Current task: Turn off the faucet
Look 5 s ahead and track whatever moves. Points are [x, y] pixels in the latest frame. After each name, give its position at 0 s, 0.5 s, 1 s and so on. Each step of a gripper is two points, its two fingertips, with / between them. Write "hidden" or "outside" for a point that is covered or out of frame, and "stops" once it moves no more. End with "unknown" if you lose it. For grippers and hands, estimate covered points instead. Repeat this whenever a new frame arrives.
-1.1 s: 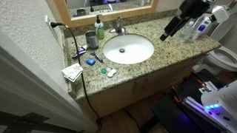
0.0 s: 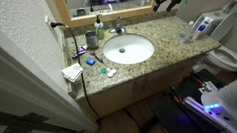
black robot gripper: [155, 11]/[168, 10] [149, 19]/[162, 18] [138, 17]/[150, 18] [131, 14]/[143, 15] [123, 12]/[135, 14] [120, 14]/[131, 16] [117, 17]/[127, 17] [117, 17]/[123, 18] [119, 20]/[122, 20] [121, 23]/[124, 23] [121, 26]/[128, 26]

